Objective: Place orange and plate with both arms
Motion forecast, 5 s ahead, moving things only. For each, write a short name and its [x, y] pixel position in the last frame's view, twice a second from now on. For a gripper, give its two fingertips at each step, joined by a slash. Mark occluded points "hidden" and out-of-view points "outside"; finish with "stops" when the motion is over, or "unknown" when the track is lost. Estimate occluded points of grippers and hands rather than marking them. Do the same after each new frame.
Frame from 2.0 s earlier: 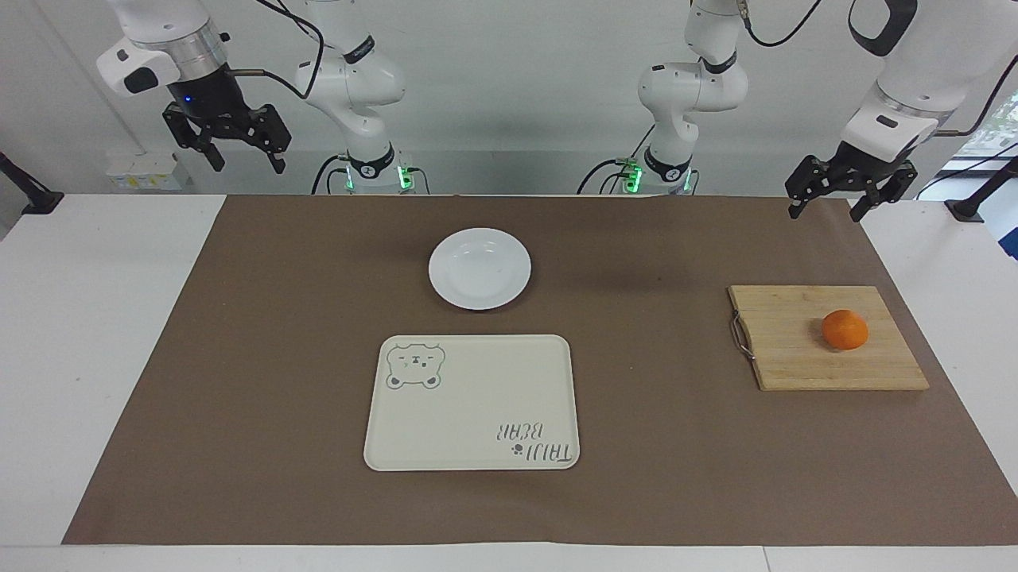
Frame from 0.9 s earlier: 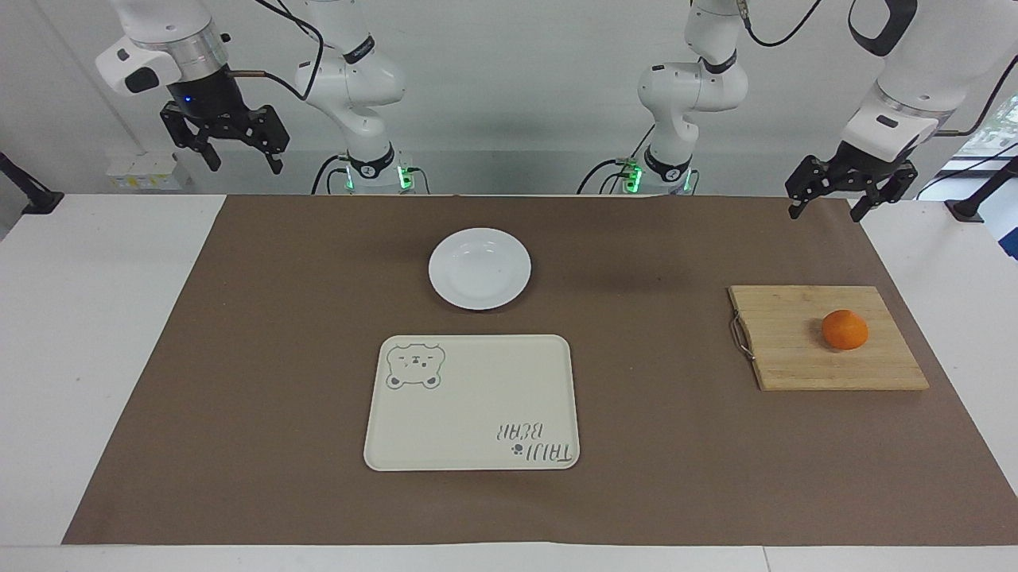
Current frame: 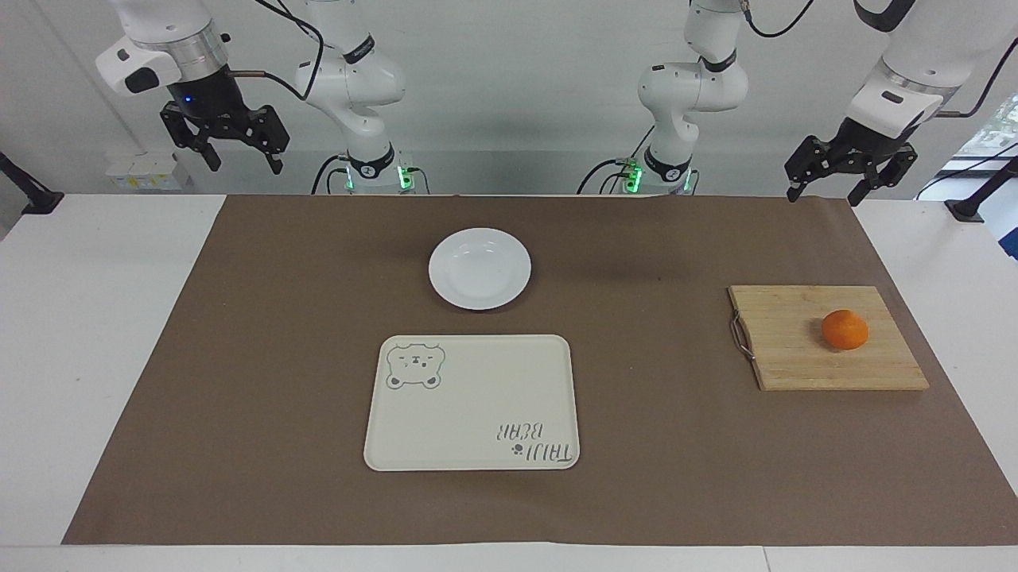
orange: [845, 329] [845, 329] [845, 329] [845, 329] [845, 329] [845, 329] [845, 329] [846, 330] [845, 331] [812, 331] [690, 296]
robot's left gripper: [795, 198]/[852, 201] [794, 193]/[850, 197] [793, 193]/[849, 196] [793, 196]/[848, 199] [811, 243]/[861, 241] [831, 276]/[877, 271] [833, 323]/[874, 316] [828, 335]/[869, 329] [831, 335]/[867, 331] [794, 333]/[834, 335] [668, 290]/[709, 303]

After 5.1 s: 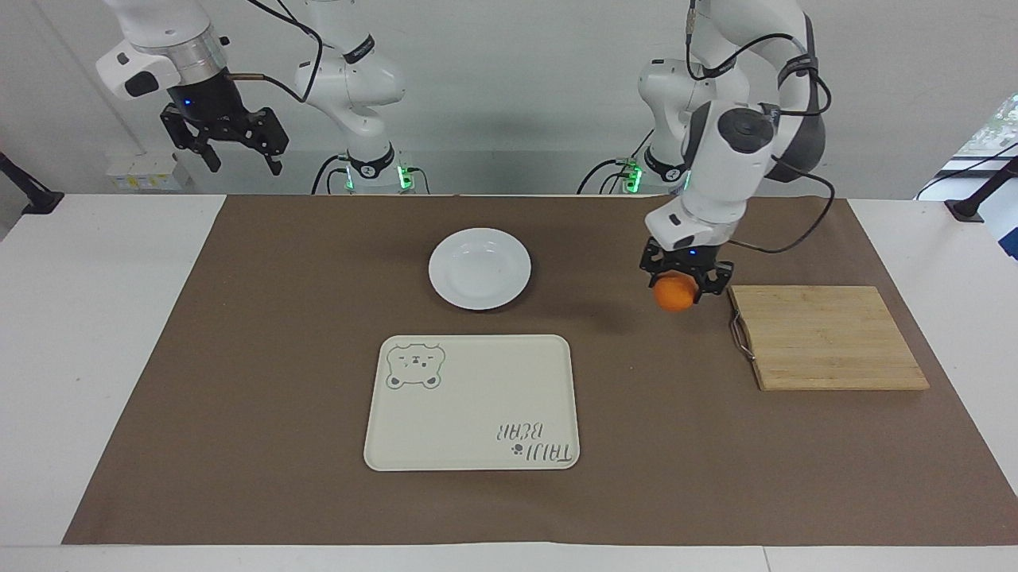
orange: [674, 291] [551, 274] [496, 264] [483, 263] [474, 264] [466, 264] stops
robot's left gripper: [650, 286]/[690, 300] [533, 267]/[567, 285] [476, 260]/[510, 273] [459, 262]/[491, 272] [458, 261]/[496, 274] [490, 268]/[532, 277] [573, 287]/[618, 293] [685, 302]/[734, 310] [733, 257]/[789, 262] [747, 240]/[803, 243] [743, 239]/[799, 241]
robot's right gripper: [218, 167]/[275, 171] [218, 167]/[275, 171] [218, 167]/[275, 171] [218, 167]/[275, 171] [219, 167]/[276, 171] [261, 183]/[311, 179] [324, 239]/[365, 227] [370, 254]/[407, 239] [397, 260]/[429, 244] [414, 265]/[444, 249] [427, 265]/[446, 255]

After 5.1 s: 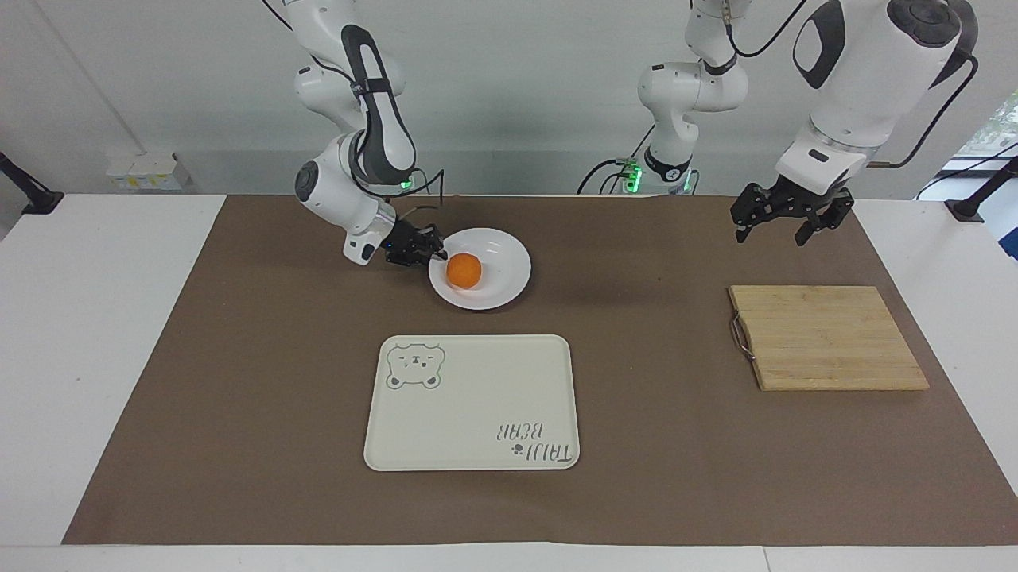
orange: [463, 270] [480, 268] [499, 270] [511, 279] [513, 311] [500, 363] [504, 396] [505, 393] stops
white plate: [479, 268] [484, 267] [486, 268] [488, 276] [486, 308] [474, 360] [478, 390] stops
robot's right gripper: [429, 265]/[445, 257] [438, 265]/[443, 262] [442, 261]/[444, 260] [442, 265]/[443, 264] [441, 289]/[442, 288] [425, 344]/[426, 344] [426, 368]/[427, 367] [433, 367]/[434, 367] [427, 366]/[433, 364] [376, 370]/[409, 361] [325, 339]/[372, 334]

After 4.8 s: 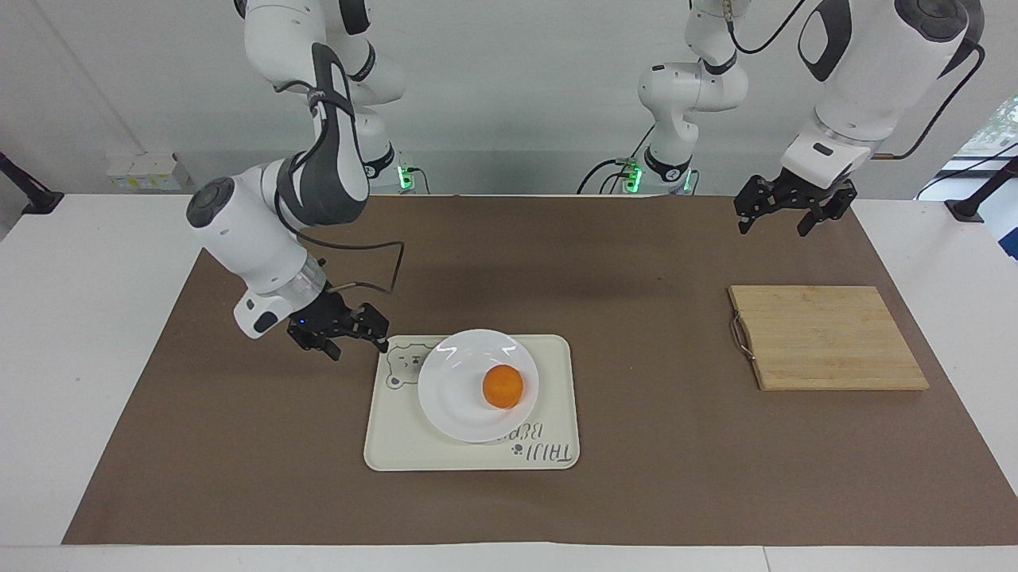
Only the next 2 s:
robot's right gripper: [337, 354]/[382, 348] [292, 292]/[341, 290] [235, 220]/[287, 222] [208, 161]/[267, 163] [215, 158]/[274, 160]

